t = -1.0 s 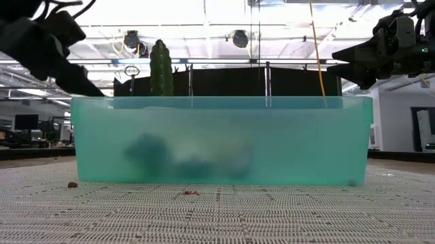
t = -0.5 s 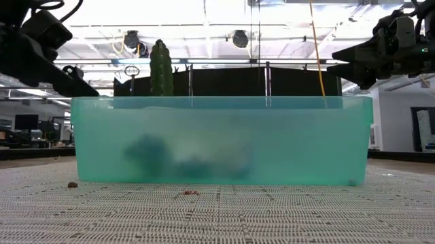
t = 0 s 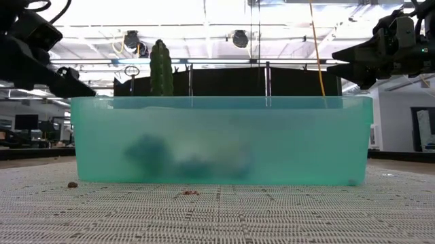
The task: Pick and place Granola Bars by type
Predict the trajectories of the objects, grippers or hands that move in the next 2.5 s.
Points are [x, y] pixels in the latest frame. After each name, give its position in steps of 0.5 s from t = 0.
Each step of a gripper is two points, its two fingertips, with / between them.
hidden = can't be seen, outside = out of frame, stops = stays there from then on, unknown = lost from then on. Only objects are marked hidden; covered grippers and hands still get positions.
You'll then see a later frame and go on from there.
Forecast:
left gripper: [87, 91]/[96, 94] [90, 73]/[100, 86] [95, 69]/[101, 82] stops

